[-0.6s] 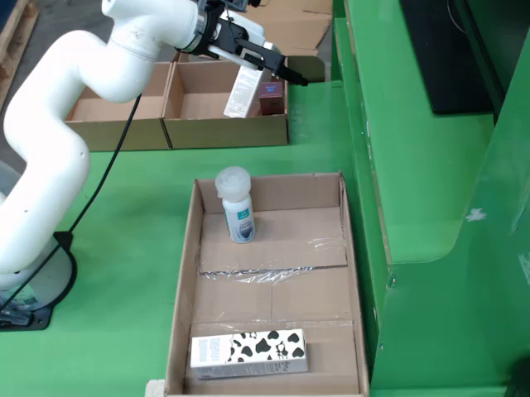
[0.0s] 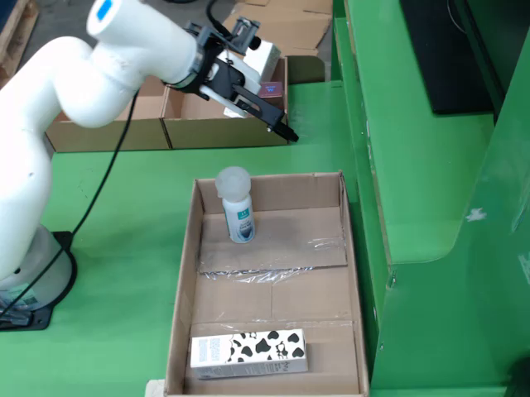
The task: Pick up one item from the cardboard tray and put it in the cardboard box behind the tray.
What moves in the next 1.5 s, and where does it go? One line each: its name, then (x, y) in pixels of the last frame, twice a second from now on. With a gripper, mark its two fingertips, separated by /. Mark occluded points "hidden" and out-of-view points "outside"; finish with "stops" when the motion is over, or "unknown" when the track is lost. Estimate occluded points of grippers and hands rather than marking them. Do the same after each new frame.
robot's right gripper: (250, 115)/(297, 142) (219, 134)/(272, 168) (178, 151)/(230, 191) (137, 188)/(165, 249)

